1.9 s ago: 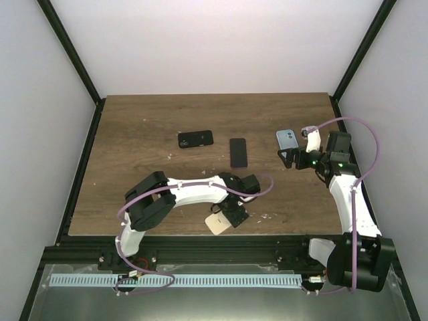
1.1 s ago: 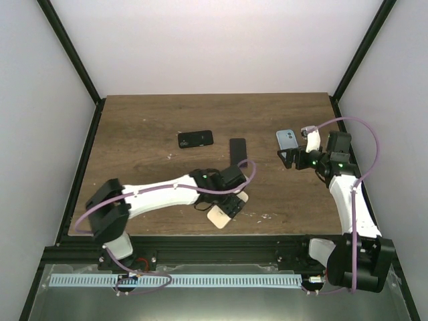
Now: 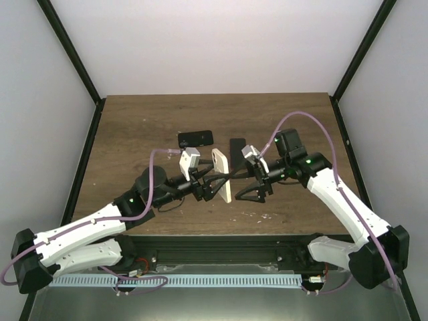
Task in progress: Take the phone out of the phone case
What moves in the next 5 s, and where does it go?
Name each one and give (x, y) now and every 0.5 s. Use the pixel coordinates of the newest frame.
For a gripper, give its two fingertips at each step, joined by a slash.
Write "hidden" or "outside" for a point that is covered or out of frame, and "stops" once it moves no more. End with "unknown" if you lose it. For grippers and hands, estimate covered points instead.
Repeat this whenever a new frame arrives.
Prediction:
beige phone case: (221, 176) (227, 175) (224, 174) (224, 170) (227, 165) (230, 161) (233, 159) (221, 164) (204, 181) (209, 193) (212, 195)
teal phone with black screen: (221, 176) (227, 175) (224, 174) (224, 170) (227, 165) (230, 161) (233, 159) (221, 164) (204, 181) (209, 193) (212, 195)
robot's left gripper: (218, 163)/(229, 176) (224, 162)/(234, 174) (219, 161)/(228, 174) (224, 158)/(232, 171) (214, 155)/(225, 170) (217, 154)/(232, 158) (227, 151)/(234, 151) (224, 154)/(225, 154) (200, 173)/(201, 174) (206, 185)/(207, 186) (209, 186)/(209, 187)
robot's right gripper: (236, 197)/(229, 177) (230, 199)/(222, 180) (227, 196)/(220, 177) (231, 198)/(219, 181) (224, 192)/(221, 177) (225, 180)/(233, 165) (228, 177)/(238, 162) (227, 180)/(240, 160) (232, 200)/(233, 180) (229, 215)/(225, 202) (228, 216)/(226, 208)

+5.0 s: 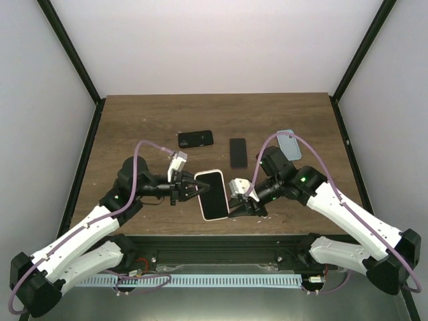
beige phone case: (212, 195) (213, 194) (212, 187) (211, 187) (212, 179) (230, 172) (247, 182) (257, 182) (259, 181) stops
teal phone with black screen: (212, 195) (213, 194) (212, 187) (211, 187) (212, 179) (230, 172) (246, 182) (255, 182) (258, 181) stops
robot's left gripper: (210, 186)/(210, 187) (212, 186)/(212, 187) (210, 179)/(210, 180) (209, 179)/(209, 180) (212, 170)/(212, 174) (183, 163)/(197, 166) (215, 183)/(230, 192) (242, 189)/(256, 201) (253, 191)/(263, 200) (251, 191)/(259, 198) (250, 188)/(258, 195)
robot's right gripper: (228, 216)/(226, 209) (229, 216)/(227, 210) (225, 203)/(224, 194) (220, 201)/(218, 189) (219, 190)/(219, 189) (236, 183)/(237, 182) (249, 193)/(251, 194) (261, 192)/(262, 192) (262, 191)/(263, 192) (260, 191)/(261, 191) (259, 188)/(260, 189)

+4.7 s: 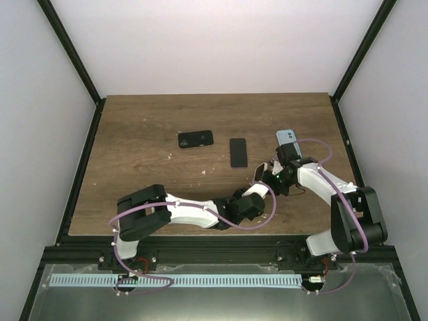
beige phone case: (259, 181) (259, 179) (259, 177) (259, 177) (259, 176) (261, 173) (263, 171) (265, 163) (267, 156) (269, 150) (270, 147)
teal phone with black screen: (259, 181) (258, 179) (258, 177) (257, 177) (256, 177) (251, 177) (246, 177) (232, 179) (217, 181) (207, 183) (207, 184)
robot's left gripper: (251, 191)/(259, 197) (252, 186)/(259, 192) (255, 186)/(257, 188) (254, 185)/(256, 187) (253, 185)/(254, 186) (248, 186)/(249, 187) (239, 187)/(240, 188) (226, 189)/(227, 190) (205, 192)/(206, 193) (201, 195)/(202, 196) (201, 197)/(202, 197)
robot's right gripper: (260, 190)/(261, 191) (259, 188)/(260, 188) (257, 186)/(258, 187) (257, 186)/(258, 186) (256, 185)/(257, 186) (254, 185)/(255, 186) (265, 179)/(266, 180) (276, 147)/(278, 146) (281, 150)/(281, 150) (273, 156)/(274, 156) (275, 154)/(277, 153)

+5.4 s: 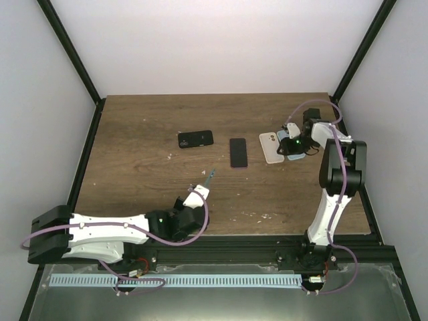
teal phone with black screen: (207, 184) (208, 165) (217, 159) stops
phone in black case: (195, 139) (195, 139) (195, 139) (195, 139) (195, 139) (195, 139) (195, 139) (192, 150) (186, 167) (185, 189) (186, 191)
robot's left gripper: (200, 195)/(201, 195) (204, 169)/(205, 169) (216, 166)/(217, 167) (221, 159)/(222, 160) (217, 161)/(224, 170) (202, 135)/(221, 144) (196, 121)/(216, 124) (201, 129)/(219, 130) (187, 155)/(204, 155) (186, 176)/(205, 181) (190, 176)/(209, 182)
robot's right gripper: (278, 152)/(285, 152) (273, 165)/(279, 163) (270, 162)/(277, 157) stops

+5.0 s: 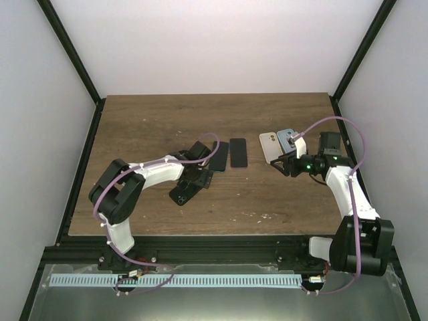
phone in black case: (187, 191) (198, 216) (206, 232) (209, 231) (209, 230) (209, 224) (209, 218) (208, 217) (210, 216) (219, 210) (226, 206)
robot's left gripper: (190, 176)/(209, 182) (213, 211)/(230, 226) (198, 228)/(216, 240) (211, 249)/(217, 255) (207, 244)/(214, 249) (195, 214)/(207, 221) (195, 209)/(221, 211) (191, 219)/(215, 212) (191, 221)/(213, 208) (212, 197)/(235, 191) (215, 199)/(238, 200)

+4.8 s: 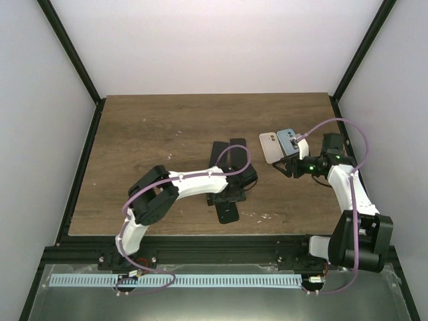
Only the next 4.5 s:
phone in black case: (225, 206) (227, 206) (225, 208) (232, 192) (241, 171) (249, 162) (253, 161) (254, 161) (255, 156) (257, 150)
robot's left gripper: (213, 200)/(236, 197) (216, 205)/(237, 204) (215, 206)/(235, 207) (214, 193)/(233, 199) (235, 159)/(251, 168) (245, 157)/(255, 171) (248, 158)/(257, 170) (250, 159)/(258, 171) (242, 156)/(254, 170) (237, 143)/(252, 148)
robot's right gripper: (274, 164)/(281, 160) (274, 165)/(281, 161) (274, 165)/(281, 161) (274, 165)/(282, 161) (271, 166)/(276, 147) (256, 191)/(249, 166) (250, 189)/(245, 168) (248, 188)/(243, 168) (245, 184)/(243, 168) (245, 171)/(255, 158)

